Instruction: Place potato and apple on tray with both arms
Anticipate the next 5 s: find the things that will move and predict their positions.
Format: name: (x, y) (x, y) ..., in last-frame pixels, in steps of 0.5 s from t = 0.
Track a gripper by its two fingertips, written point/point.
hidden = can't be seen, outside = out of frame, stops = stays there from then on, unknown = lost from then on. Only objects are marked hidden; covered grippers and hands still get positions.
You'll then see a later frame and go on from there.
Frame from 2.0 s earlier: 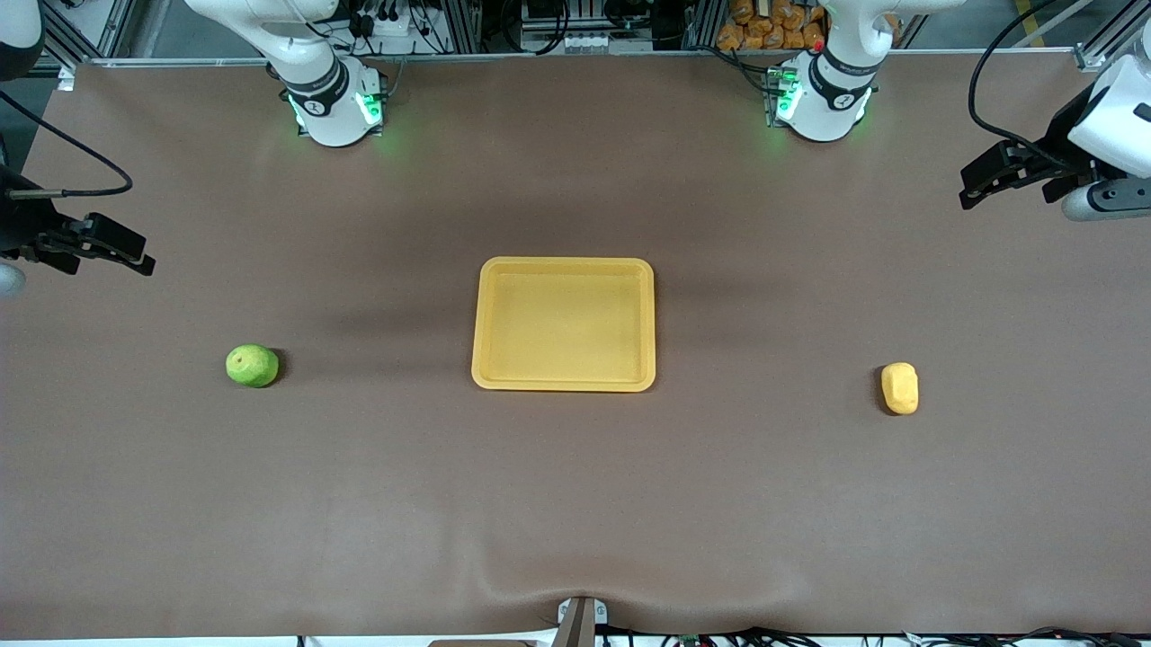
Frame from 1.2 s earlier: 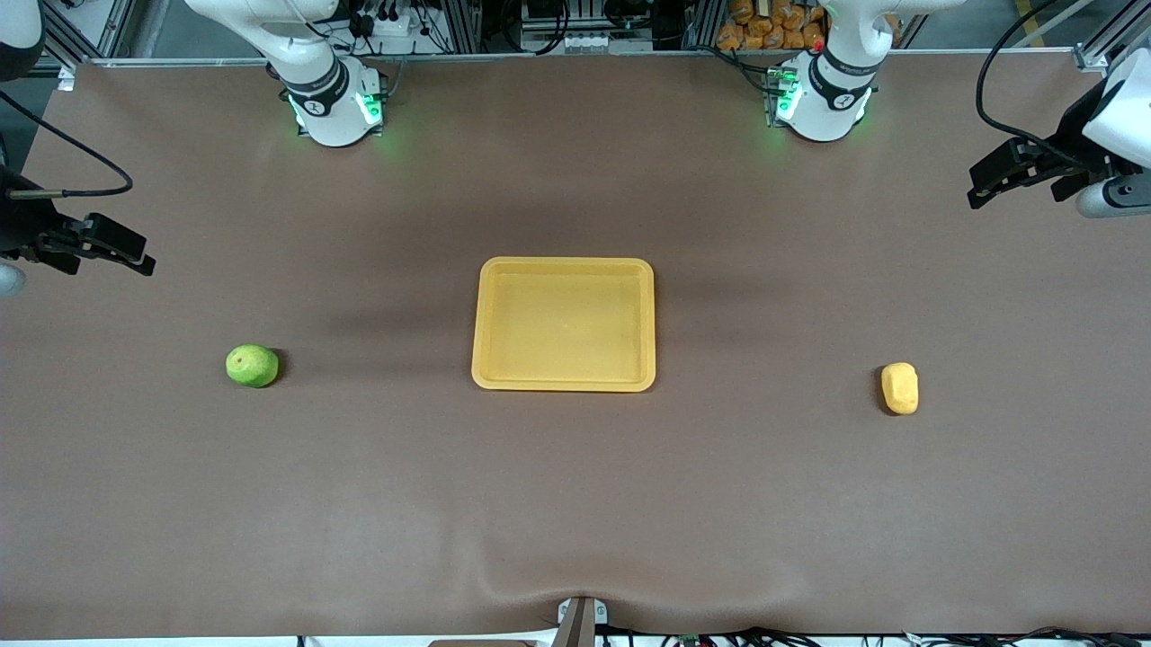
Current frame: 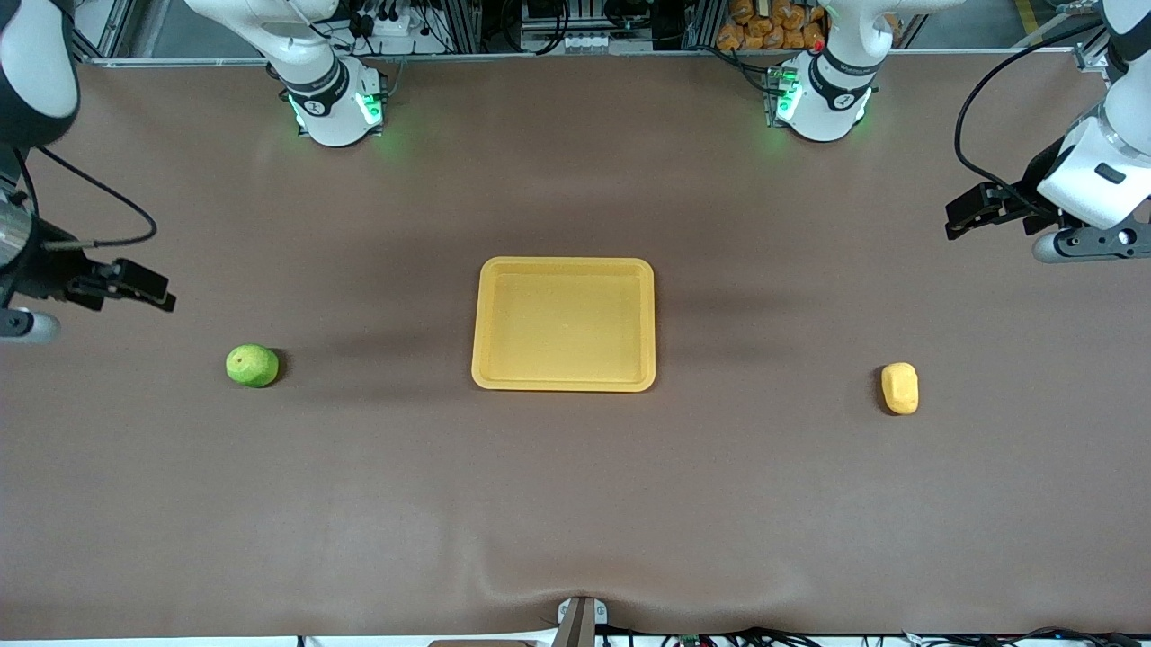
robot's left gripper: (957, 239)/(1031, 234) (939, 264)/(1008, 259) (917, 307)/(979, 302) (895, 349)/(953, 347) (890, 369)/(944, 367) (893, 377)/(944, 374) (893, 390)/(944, 386) (889, 397)/(935, 393) (893, 396)/(935, 393) (896, 397)/(929, 394) (900, 398)/(925, 396)
robot's right gripper: (105, 306)/(171, 307) (127, 324)/(192, 323) (124, 337)/(189, 337) (125, 338)/(190, 338) (126, 342)/(191, 342) (127, 343)/(191, 344) (102, 345)/(166, 348) (63, 342)/(126, 347) (59, 341)/(123, 344) (146, 346)/(203, 345) (198, 374)/(249, 372)

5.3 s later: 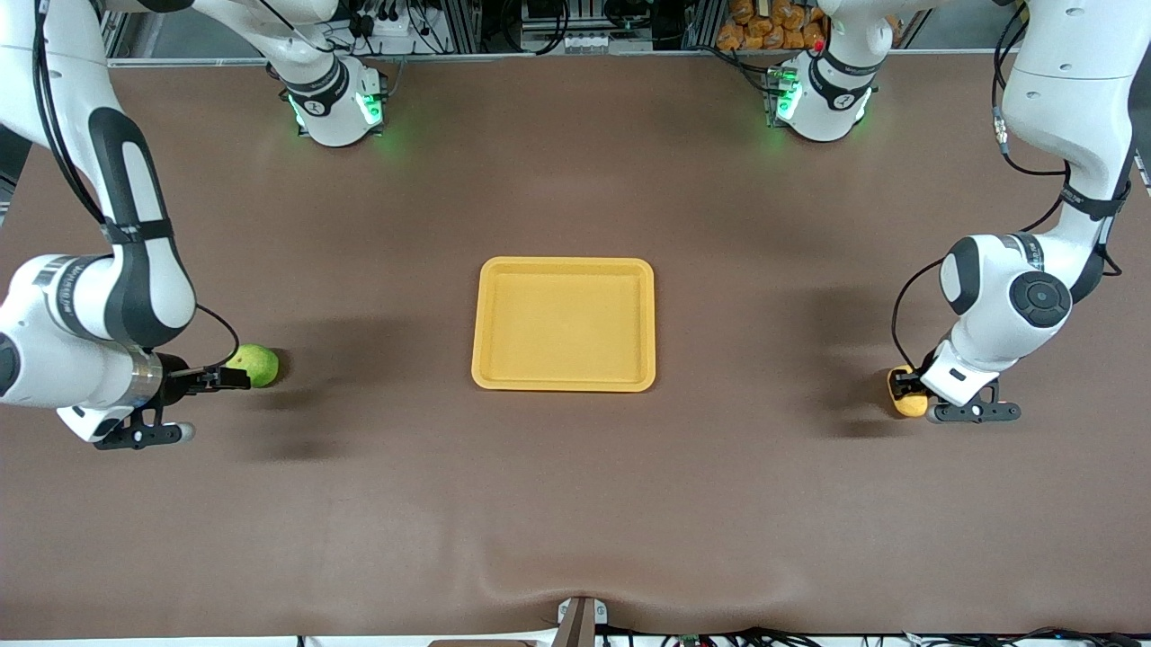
green apple: (252, 365) (253, 365) (255, 365) (253, 366) (254, 367) (269, 364) (305, 370) (328, 367) (365, 359) (402, 351) (432, 343)
yellow potato: (908, 392) (890, 388) (872, 385) (839, 378) (784, 366) (725, 353) (665, 343) hidden hidden hidden hidden
robot's left gripper: (903, 400)/(928, 399) (903, 398)/(929, 398) (876, 386)/(903, 388) (828, 377)/(855, 381) (774, 365)/(801, 367) (714, 351)/(741, 354) (655, 346)/(682, 350) (626, 347)/(651, 352) (615, 348)/(639, 350) stops
robot's right gripper: (195, 389)/(245, 384) (201, 383)/(247, 373) (222, 368)/(265, 361) (231, 365)/(266, 360) (223, 373)/(259, 367) (244, 365)/(281, 355) (281, 373)/(319, 358) (306, 371)/(343, 355) (309, 369)/(346, 353) (361, 353)/(399, 342) (411, 343)/(451, 335)

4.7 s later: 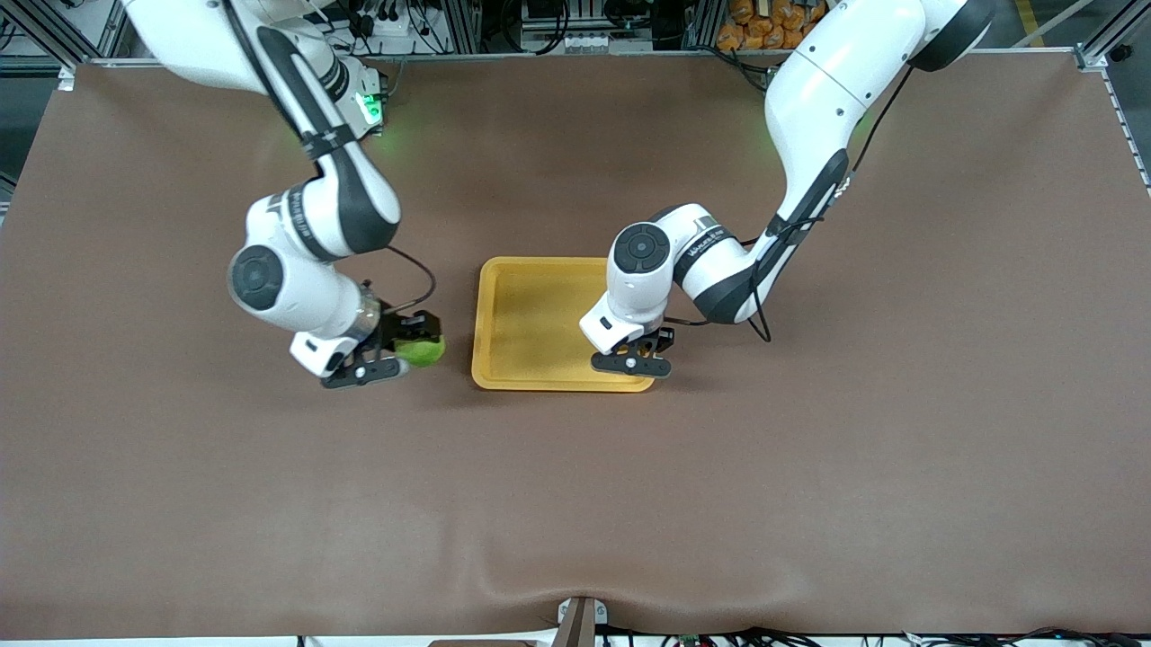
green apple: (419, 347) (444, 340) (478, 327) (498, 327) (507, 322) stops
robot's left gripper: (618, 353)/(642, 356) (617, 354)/(646, 356) (617, 368)/(667, 369) (665, 375)/(722, 373) (735, 375)/(797, 371) (788, 368)/(850, 359) (829, 349)/(895, 338) (901, 313)/(975, 303) (949, 275)/(1028, 267) (976, 248)/(1059, 242) (984, 219)/(1064, 213)
robot's right gripper: (395, 345)/(435, 337) (421, 340)/(461, 333) (458, 324)/(497, 318) (475, 322)/(513, 319) (486, 319)/(523, 317) (475, 316)/(520, 314) (382, 337)/(431, 343) (238, 334)/(288, 336) (124, 293)/(183, 294) (93, 256)/(157, 257) (84, 243)/(151, 244)

